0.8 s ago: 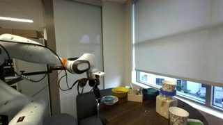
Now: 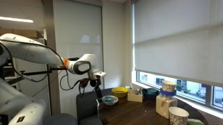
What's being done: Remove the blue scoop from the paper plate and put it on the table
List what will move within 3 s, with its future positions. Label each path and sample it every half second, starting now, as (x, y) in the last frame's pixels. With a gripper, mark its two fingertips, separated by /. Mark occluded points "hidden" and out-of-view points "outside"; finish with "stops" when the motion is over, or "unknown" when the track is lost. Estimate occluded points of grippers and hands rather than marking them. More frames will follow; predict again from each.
blue scoop: (108, 100) (108, 100) (108, 100) (108, 98) (113, 99) (122, 107) (130, 111)
gripper: (101, 102)/(99, 97) (109, 98)/(106, 93) (110, 100)/(108, 97) (110, 101)/(110, 100) (117, 98)/(117, 98) (124, 109)/(124, 109) (132, 112)/(134, 108)

